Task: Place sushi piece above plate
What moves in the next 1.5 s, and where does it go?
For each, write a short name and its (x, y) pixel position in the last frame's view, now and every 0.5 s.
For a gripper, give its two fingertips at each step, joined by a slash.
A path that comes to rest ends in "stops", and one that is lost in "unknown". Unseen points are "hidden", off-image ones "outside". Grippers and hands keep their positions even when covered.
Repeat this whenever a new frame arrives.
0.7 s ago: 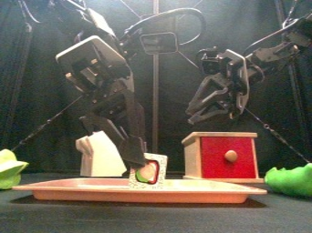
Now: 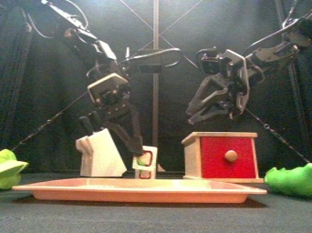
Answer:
toy sushi roll piece: (145, 158) (145, 166) (146, 172) (146, 173)
left gripper: (139, 155)/(142, 154) (141, 165)/(143, 163) (142, 173)/(143, 170) (141, 168)/(144, 166)

